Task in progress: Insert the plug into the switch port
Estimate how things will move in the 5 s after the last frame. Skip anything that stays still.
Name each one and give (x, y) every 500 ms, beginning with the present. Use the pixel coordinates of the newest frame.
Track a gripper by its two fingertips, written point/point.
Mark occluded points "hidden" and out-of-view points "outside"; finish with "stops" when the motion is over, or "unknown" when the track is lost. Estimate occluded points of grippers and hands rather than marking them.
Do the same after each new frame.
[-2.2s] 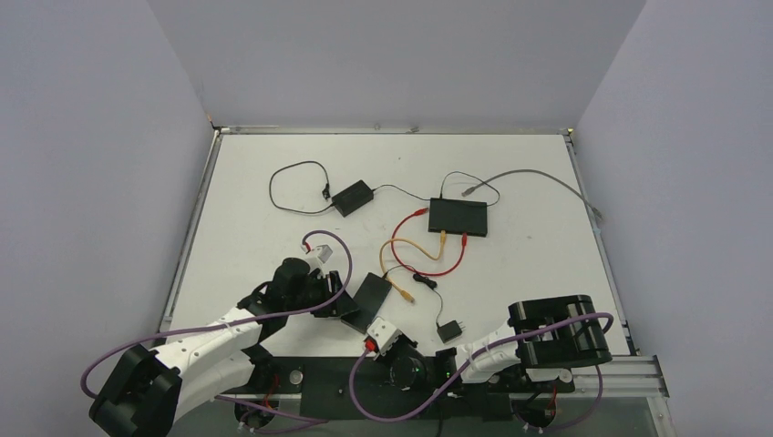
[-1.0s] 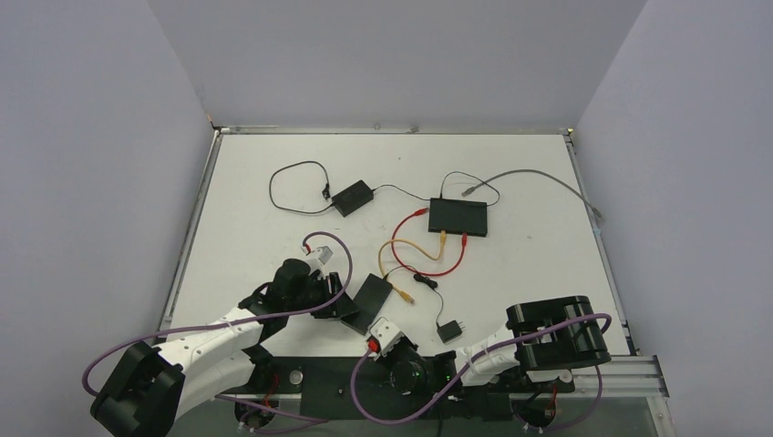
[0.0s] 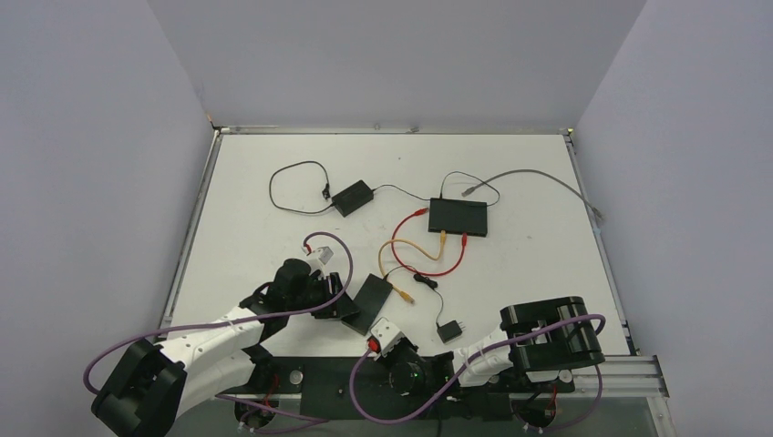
robot's left gripper: (350, 309)/(359, 309) (351, 311)/(359, 310) (351, 311)/(359, 310) (349, 313)/(355, 312) (348, 308)/(353, 307) (347, 302)/(351, 301) (347, 304)/(352, 304) (343, 311)/(357, 309) (331, 296)/(348, 292) (329, 275)/(346, 275) (323, 268)/(341, 272)
robot's right gripper: (379, 338)/(379, 337) (377, 339)/(378, 338) (374, 338)/(375, 338) (372, 338)/(373, 337) (370, 331)/(370, 330) (367, 323)/(368, 322) (371, 326)/(371, 325) (365, 344)/(373, 334) (387, 320)/(404, 304) (415, 241)/(447, 234) (462, 194)/(494, 199)

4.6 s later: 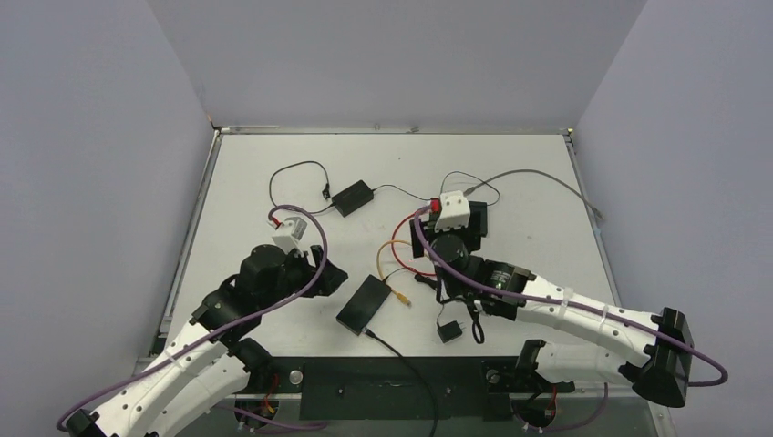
grey ethernet cable: (539, 181) (539, 181) (539, 181) (539, 181) (539, 181) (539, 181) (538, 181) (536, 181) (532, 179) (528, 175) (524, 169)
robot's right gripper: (422, 227)/(455, 222) (476, 192)/(506, 200) (513, 188)/(536, 204) (556, 182)/(570, 204) (565, 178)/(575, 200) (514, 159)/(527, 177) (498, 163)/(509, 178) (499, 166)/(507, 175) (497, 165)/(502, 171) (491, 165)/(493, 167) (487, 167)/(487, 167)

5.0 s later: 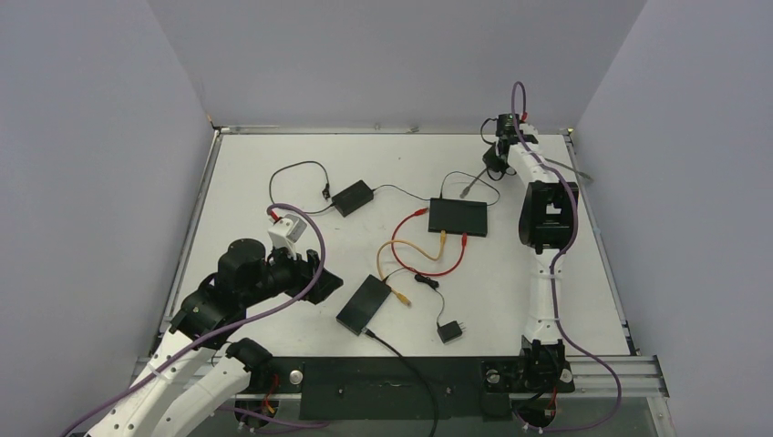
robot's right gripper: (487, 167)/(487, 167) (476, 175)/(476, 175) (479, 179)/(482, 181) (481, 165)/(487, 170) (476, 188)/(482, 193) (465, 178)/(474, 184) (460, 187)/(470, 192) (461, 192)/(469, 195) (463, 193)/(463, 194) (463, 187)/(463, 187) (468, 175)/(468, 175)

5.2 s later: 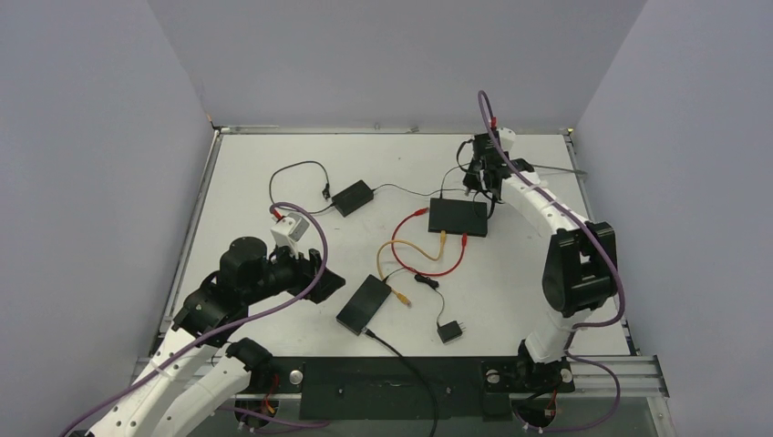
grey ethernet cable: (521, 173) (474, 166) (446, 148) (464, 156) (449, 194) (433, 202) (409, 205) (382, 207) (355, 210) (344, 217) (334, 225)
robot's left gripper: (326, 271)/(344, 279) (324, 271)/(342, 280) (325, 271)/(343, 281) (328, 272)/(346, 283) (351, 276)/(361, 287) (370, 275)/(382, 285) (387, 273)/(391, 286) (385, 275)/(374, 296) (379, 281)/(359, 303) (371, 291)/(349, 313) (365, 303)/(349, 318)
robot's right gripper: (470, 182)/(471, 183) (444, 188)/(444, 188) (438, 166)/(438, 166) (449, 195)/(450, 195) (437, 230)/(437, 229) (421, 233)/(421, 233) (406, 239)/(406, 238) (394, 246)/(393, 246) (370, 265)/(370, 264) (363, 276)/(363, 275) (356, 281)/(355, 280)

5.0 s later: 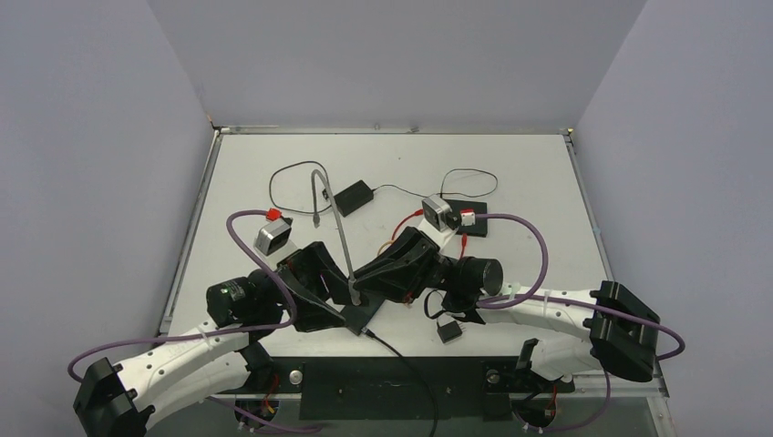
grey ethernet cable: (333, 226) (339, 227) (341, 232) (365, 235) (391, 239) (409, 256) (413, 269) (416, 280) (419, 281) (424, 285) (437, 283)
robot's left gripper: (365, 303)/(349, 318) (362, 311)/(361, 312) (360, 315)/(360, 315) (377, 305)/(377, 306) (391, 296)/(391, 296) (393, 317)/(393, 317) (385, 345)/(385, 345) (376, 356)/(376, 356) (372, 362)/(373, 362) stops
robot's right gripper: (355, 281)/(354, 280) (354, 284)/(353, 283) (368, 284)/(362, 276) (409, 282)/(405, 260) (431, 272)/(444, 248) (429, 295)/(437, 265) (410, 335)/(404, 307) (398, 346)/(389, 328) (383, 351)/(377, 338) (382, 352)/(377, 343) (380, 351)/(379, 350)

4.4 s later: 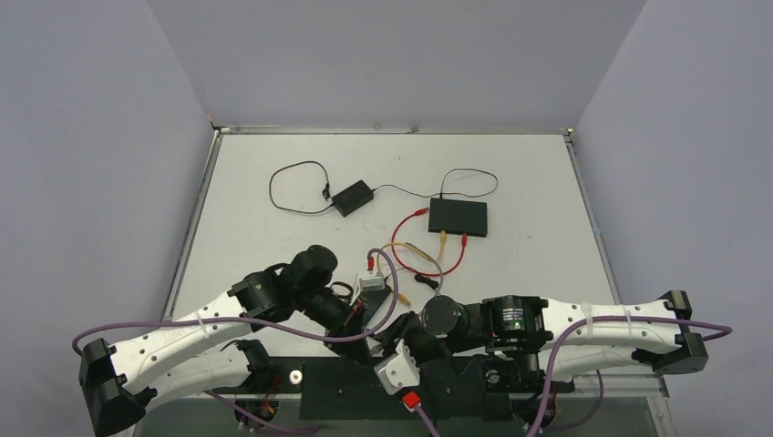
grey ethernet cable: (423, 285) (435, 283) (448, 281) (470, 277) (500, 287) (501, 314) (484, 315) (472, 318) (469, 320) stops
robot's left gripper: (371, 365)/(371, 365) (371, 367)/(371, 367) (373, 363)/(374, 366) (364, 304)/(371, 308) (362, 290)/(372, 292) (354, 277)/(366, 277) (348, 284)/(361, 282) (349, 294)/(361, 291) (351, 299)/(363, 297) stops
robot's right gripper: (382, 353)/(377, 343) (380, 351)/(379, 350) (382, 345)/(381, 343) (432, 279)/(432, 277) (484, 246)/(485, 245) (437, 285)/(438, 284) (408, 305)/(409, 304) (400, 315)/(400, 314) (392, 320)/(393, 319) stops

